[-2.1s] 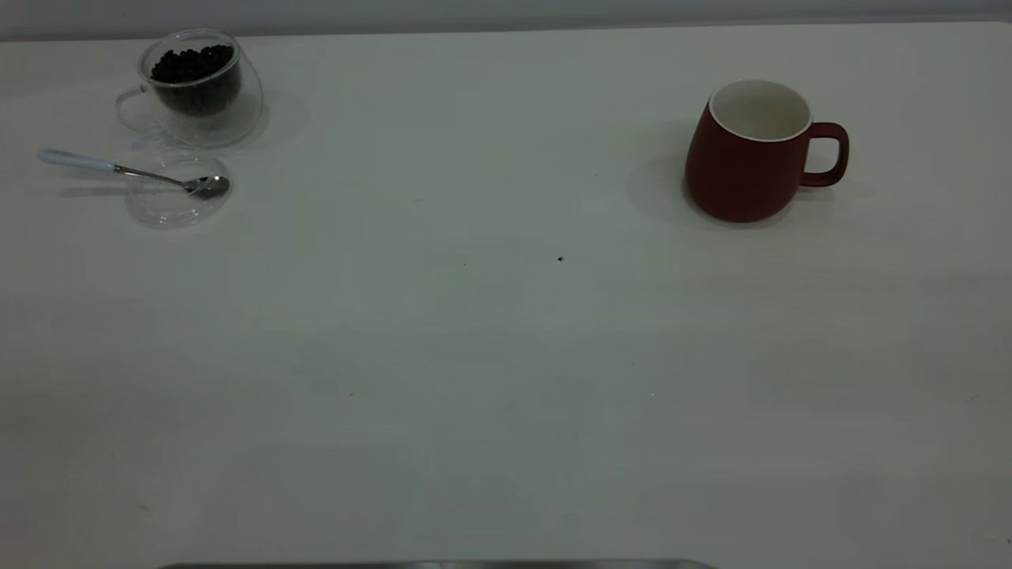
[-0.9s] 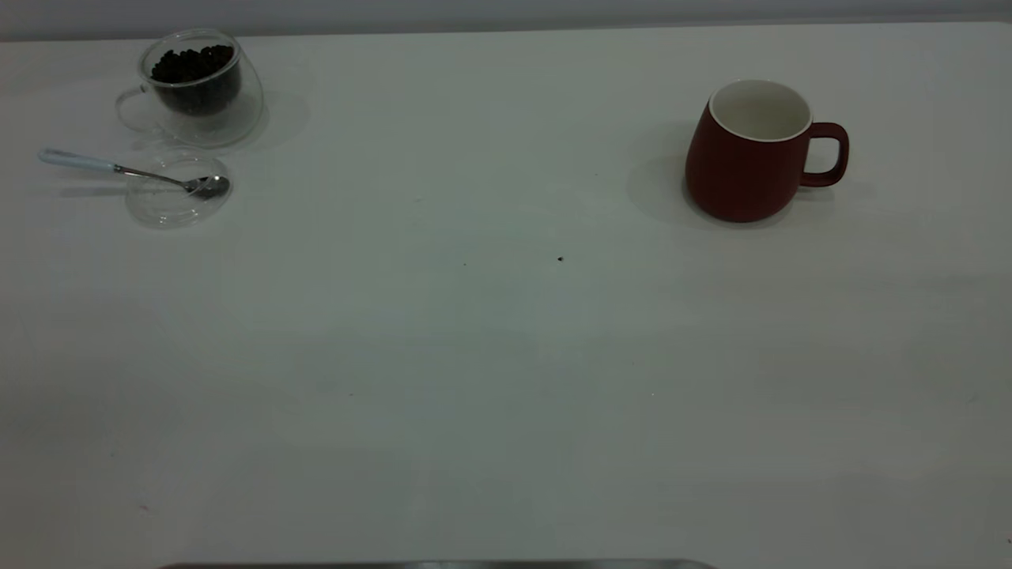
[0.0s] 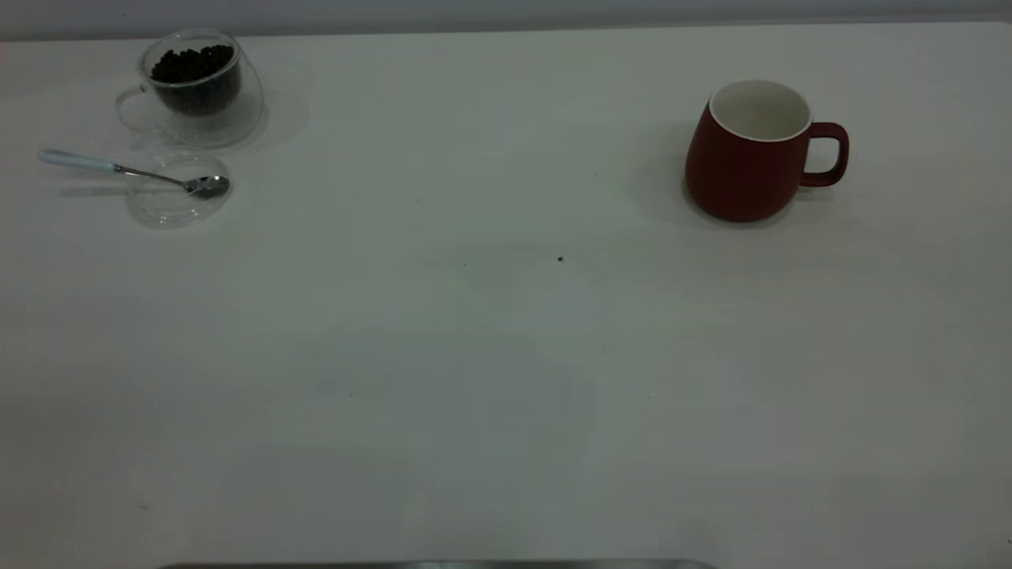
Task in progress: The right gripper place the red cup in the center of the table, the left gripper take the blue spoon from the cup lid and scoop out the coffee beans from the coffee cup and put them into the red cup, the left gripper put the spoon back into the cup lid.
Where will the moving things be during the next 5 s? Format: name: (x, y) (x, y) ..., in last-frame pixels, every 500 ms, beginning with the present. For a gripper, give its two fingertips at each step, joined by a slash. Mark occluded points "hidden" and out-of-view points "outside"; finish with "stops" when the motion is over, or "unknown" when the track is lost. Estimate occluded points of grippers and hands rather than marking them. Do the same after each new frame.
red mug: (757, 152) (757, 152) (757, 152) (757, 152) (757, 152) (702, 160) (629, 171) (534, 197) stops
robot's right gripper: outside outside (943, 129)/(964, 85) (901, 149)/(916, 99) (843, 154)/(851, 104) (783, 157)/(787, 105) (684, 174)/(683, 119) (584, 191)/(581, 132) (647, 45)/outside outside outside

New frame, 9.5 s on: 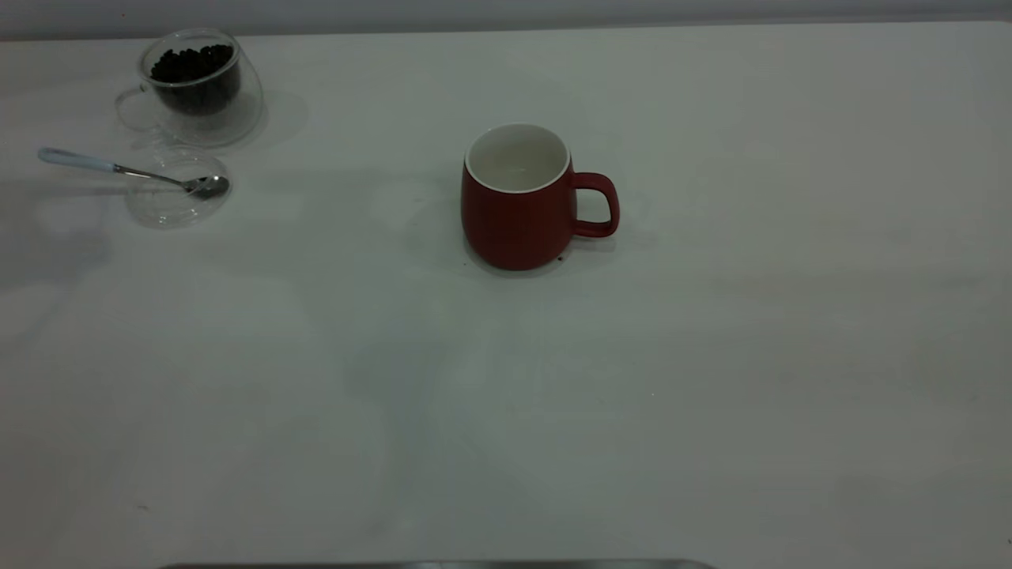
blue-handled spoon: (136, 172) (136, 172) (136, 172) (136, 172) (136, 172) (136, 172) (136, 172) (139, 170) (142, 167) (144, 162) (137, 144)
robot's left gripper: outside outside outside (2, 165)/(32, 141) (46, 159)/(68, 134) (67, 171)/(87, 142) (76, 168)/(94, 135) (71, 177)/(91, 144) (95, 173)/(113, 145) (94, 148)/(105, 130) (88, 126)/(96, 114)

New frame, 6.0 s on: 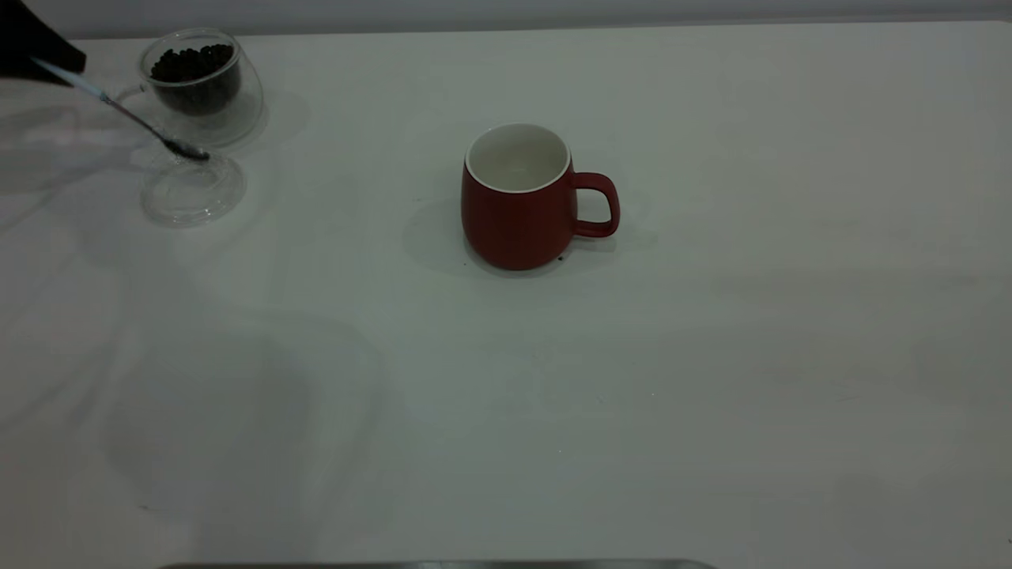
blue-handled spoon: (122, 109) (148, 67) (175, 25) (152, 3) (123, 7) (121, 30) (132, 36) (131, 43) (121, 52) (108, 37) (116, 48)
robot's left gripper: (70, 74)/(75, 64) (70, 3)/outside outside outside outside outside (80, 1)/outside (80, 19)/(84, 11) (68, 24)/(72, 15) (49, 10)/(52, 0) (62, 24)/(64, 14)

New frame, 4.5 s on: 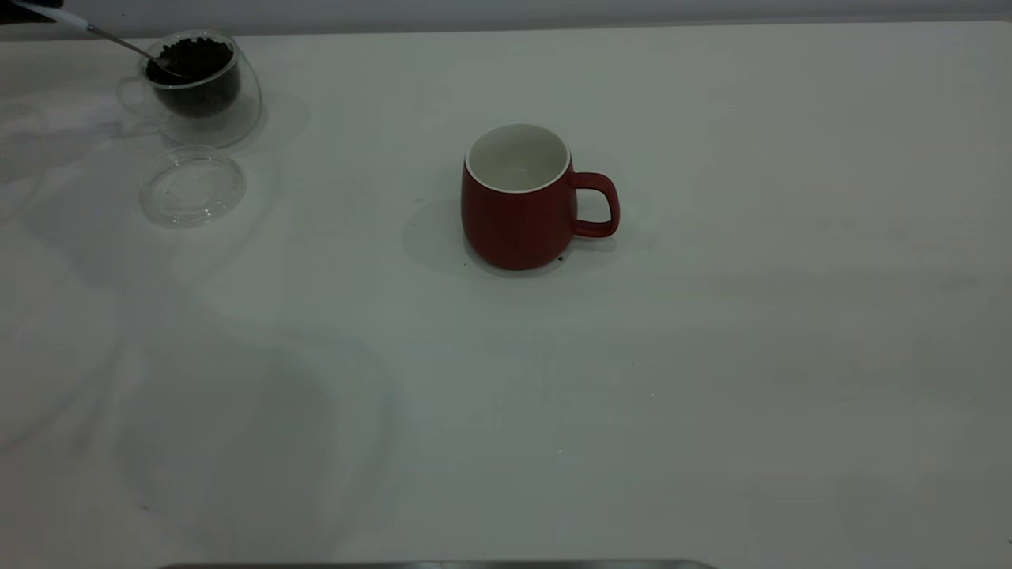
blue-handled spoon: (107, 36) (116, 48) (125, 52) (100, 51) (101, 39) (105, 27) (156, 39) (221, 49) (297, 52) (372, 56) (429, 63)
robot's left gripper: (49, 9)/outside (61, 24)/(64, 13) (78, 35)/(79, 25) (38, 33)/(38, 22) (37, 14)/(36, 3) (36, 7)/outside (80, 26)/(80, 15) (173, 22)/(173, 11) (248, 24)/(250, 14) (315, 20)/(317, 10) (382, 19)/(384, 8)

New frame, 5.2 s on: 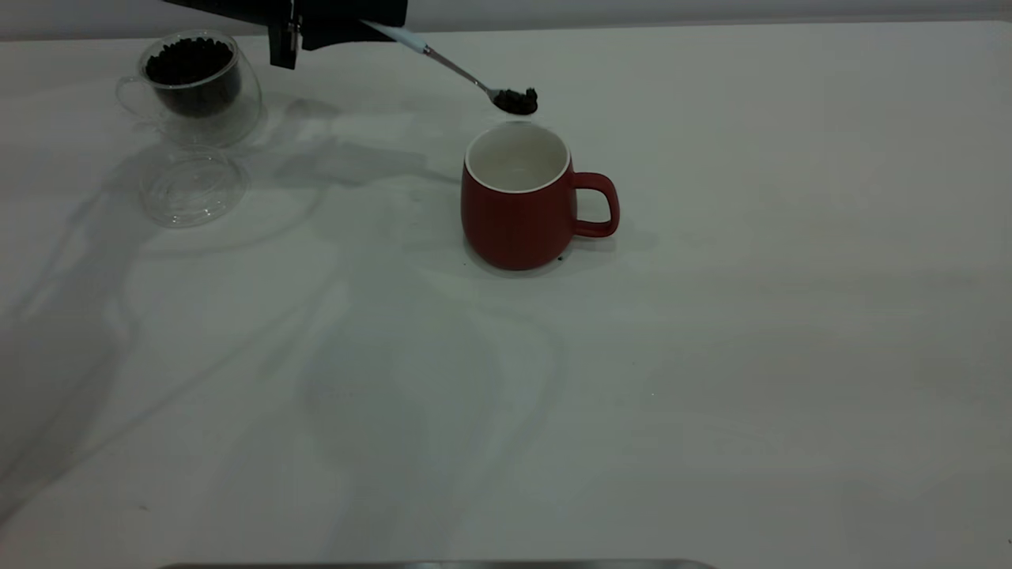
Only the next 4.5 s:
blue-handled spoon: (452, 66) (465, 103) (487, 115) (483, 93) (468, 59) (446, 14) (313, 13) (151, 70) (85, 122) (94, 139)
robot's left gripper: (393, 25)/(395, 15) (411, 50)/(414, 44) (438, 54)/(439, 52) (444, 32)/(446, 30) (416, 17)/(419, 11) outside outside (51, 37)/(49, 25) (9, 102)/(11, 91) (24, 116)/(26, 107)

